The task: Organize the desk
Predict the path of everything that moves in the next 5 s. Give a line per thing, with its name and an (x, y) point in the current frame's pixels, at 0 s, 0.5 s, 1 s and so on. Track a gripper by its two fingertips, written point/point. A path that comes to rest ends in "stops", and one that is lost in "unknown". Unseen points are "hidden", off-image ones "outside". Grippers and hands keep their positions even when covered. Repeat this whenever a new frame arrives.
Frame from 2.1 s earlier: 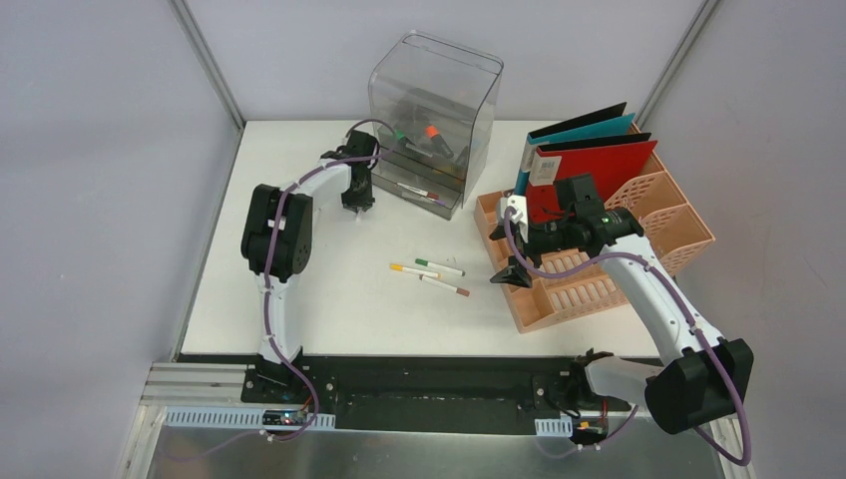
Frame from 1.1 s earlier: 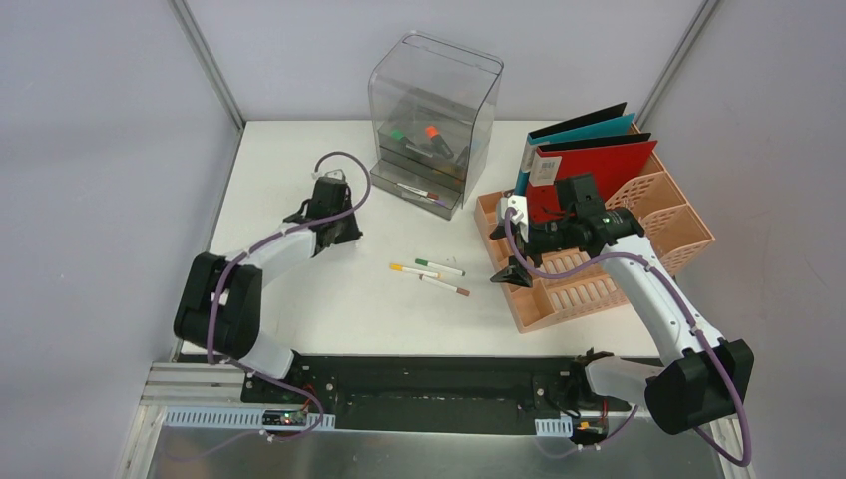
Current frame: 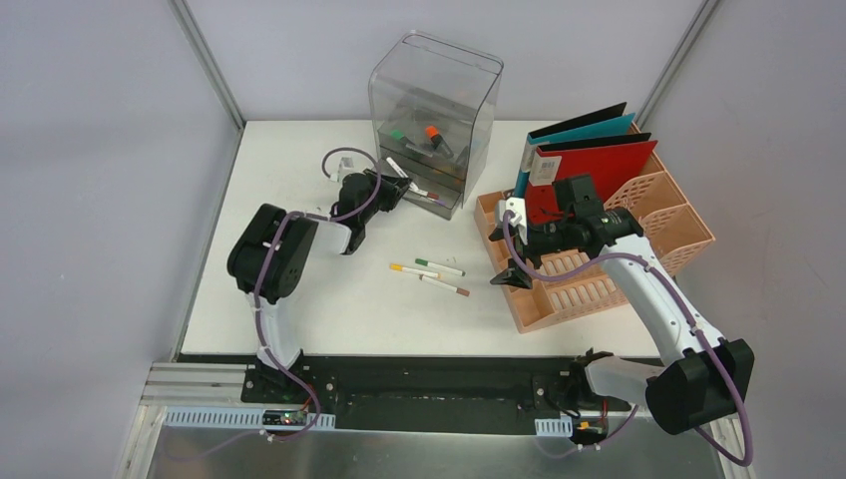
robot's left gripper: (409, 180)/(410, 178) (413, 177)/(419, 165) (380, 177)/(393, 168) (327, 195)/(357, 195) (307, 213)/(341, 222) (300, 234)/(327, 231) (300, 234)/(321, 231) (302, 236)/(322, 234) (311, 235)/(318, 235) (316, 234)/(317, 234) (322, 218)/(323, 218)

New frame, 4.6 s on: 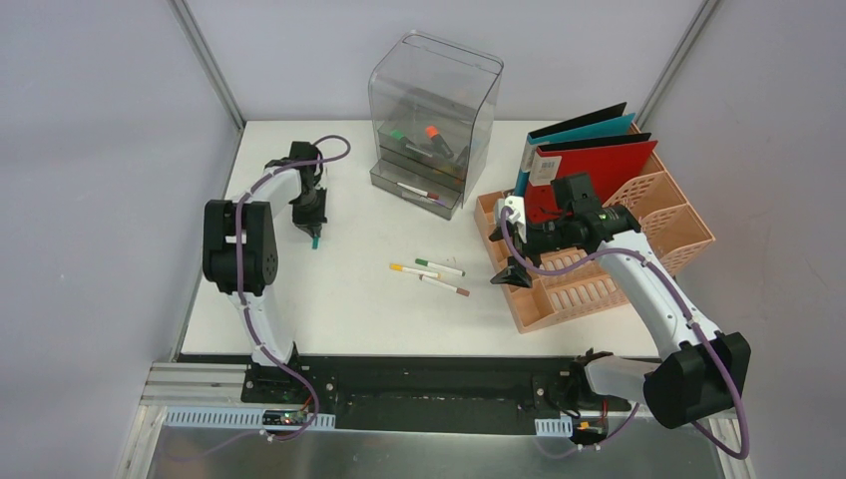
white marker with teal cap: (316, 226) (319, 211) (322, 197) (320, 195) (314, 189) (326, 190) (337, 191) (339, 194) (346, 192) (368, 186) (397, 179)
robot's left gripper: (318, 233)/(319, 233) (324, 216)/(325, 216) (327, 205)/(328, 205) (321, 203)/(322, 203) (315, 196)/(317, 196) (330, 195)/(331, 195) (340, 201)/(341, 201) (341, 203)/(342, 203) (343, 202)/(344, 202) (370, 192)/(371, 191) (404, 180)/(404, 179)

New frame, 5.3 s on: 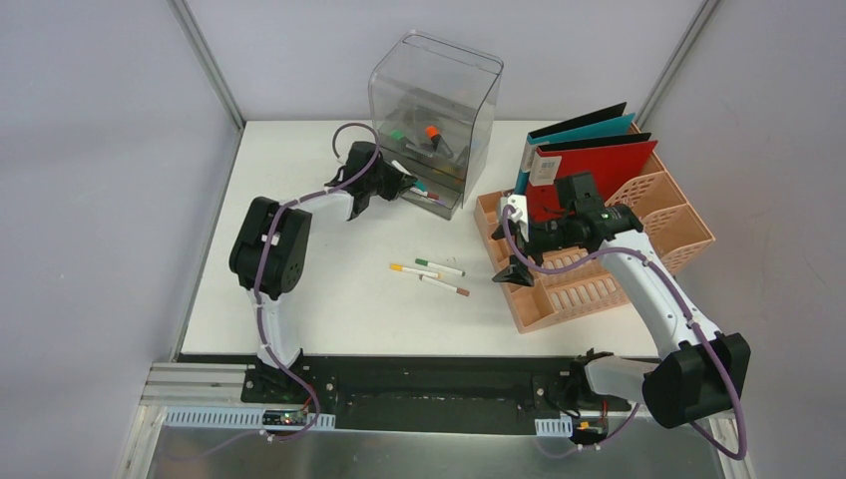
white marker with green cap: (440, 267) (440, 267) (440, 267) (440, 267) (440, 267) (440, 267) (440, 267) (440, 267) (439, 268) (434, 266) (427, 256)
robot's left gripper: (414, 179)/(414, 178) (413, 182)/(421, 169) (388, 185)/(407, 179) (363, 241)/(391, 243) (360, 252)/(385, 256) (360, 264)/(383, 269) (358, 271)/(382, 274) (359, 273)/(382, 275) (364, 276)/(384, 277) (375, 270)/(386, 268) (377, 260)/(383, 259)
robot's right gripper: (492, 278)/(491, 239) (492, 281)/(490, 241) (491, 282)/(488, 242) (486, 284)/(481, 246) (481, 286)/(477, 249) (463, 289)/(456, 260) (453, 279)/(453, 269) (454, 278)/(454, 270) (452, 271)/(452, 269) (447, 271)/(448, 269) (441, 263)/(441, 261)

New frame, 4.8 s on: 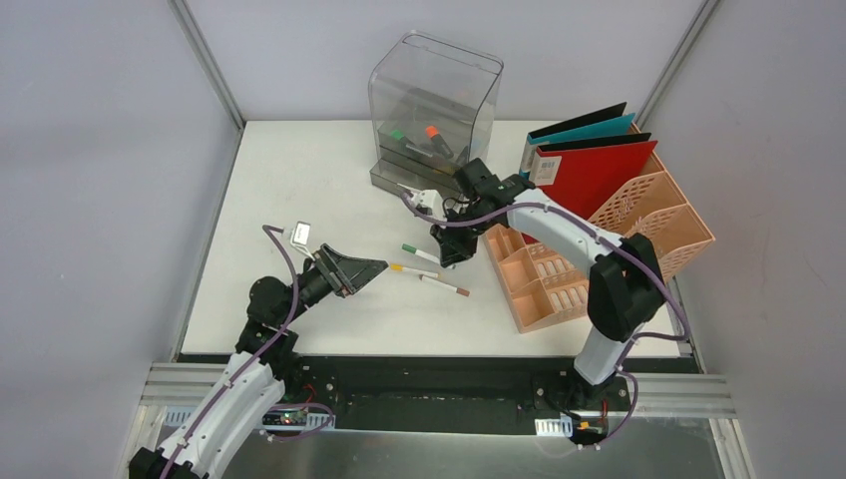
white marker with green cap: (427, 257) (426, 255) (425, 253) (422, 249) (416, 244) (410, 239) (402, 226) (395, 198) (412, 172) (414, 169) hidden
robot's left gripper: (377, 263)/(384, 261) (383, 254)/(389, 257) (414, 248)/(424, 255) (425, 244)/(433, 249) (429, 245)/(431, 246) (421, 236)/(423, 236) (395, 223)/(397, 223) (396, 192)/(397, 191) (416, 172)/(417, 170) (416, 166)/(418, 160) (411, 175)/(419, 159)
robot's right gripper: (442, 263)/(443, 261) (439, 262)/(439, 260) (438, 264)/(437, 262) (438, 263)/(438, 262) (439, 263)/(439, 261) (441, 271)/(438, 254) (445, 267)/(445, 245) stops

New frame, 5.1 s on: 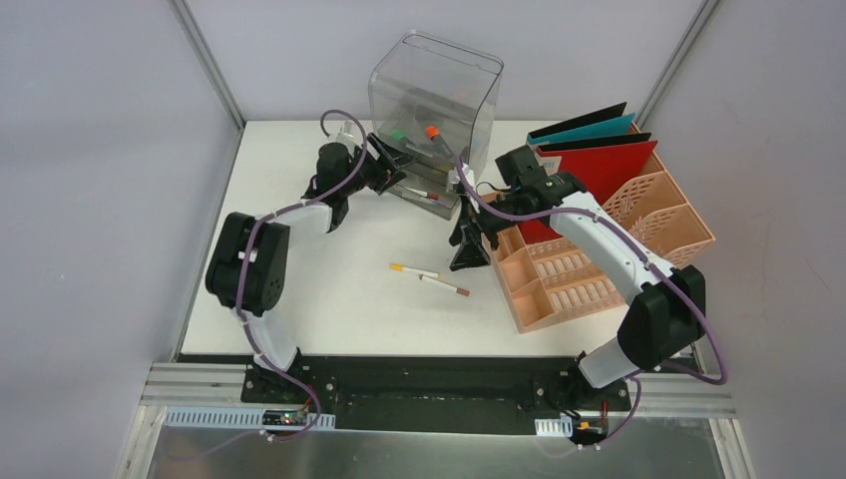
robot's left gripper: (406, 172)/(416, 157) (376, 208)/(398, 202) (355, 243)/(378, 239) (368, 263)/(386, 251) (387, 265)/(398, 257) (403, 269)/(412, 265) (410, 267)/(422, 260) (413, 266)/(424, 260) (411, 268)/(423, 262) (405, 261)/(420, 253) (406, 270)/(422, 263)

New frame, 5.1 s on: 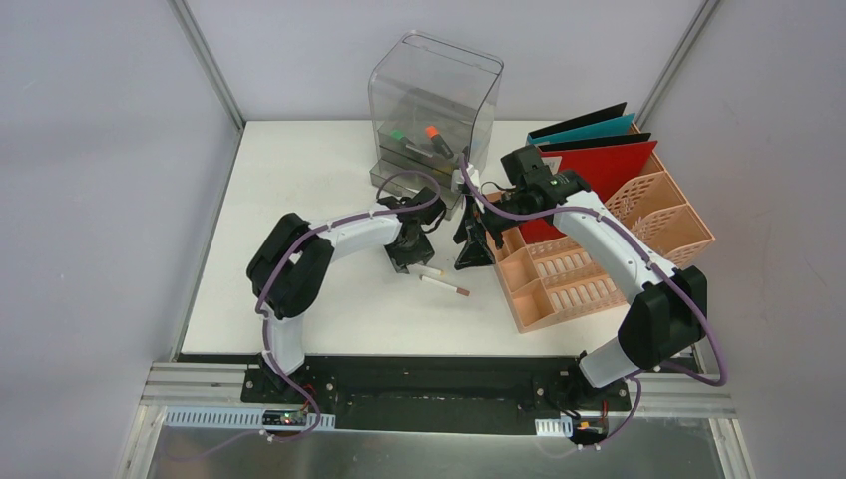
white marker with yellow cap: (419, 267) (416, 269) (414, 270) (411, 267) (411, 255) (411, 237) (411, 219) (414, 207) (419, 197) (416, 188) (416, 187)
white marker with brown cap: (444, 284) (444, 284) (438, 306) stops
robot's left gripper: (408, 270)/(423, 263) (411, 269)/(420, 265) (413, 268)/(416, 267) (409, 264)/(412, 263) (409, 249)/(412, 248) (408, 225)/(410, 224) (409, 212)/(411, 211) (413, 202)/(415, 202) (418, 193)/(420, 192) (415, 184)/(417, 182) (415, 185)/(416, 182)

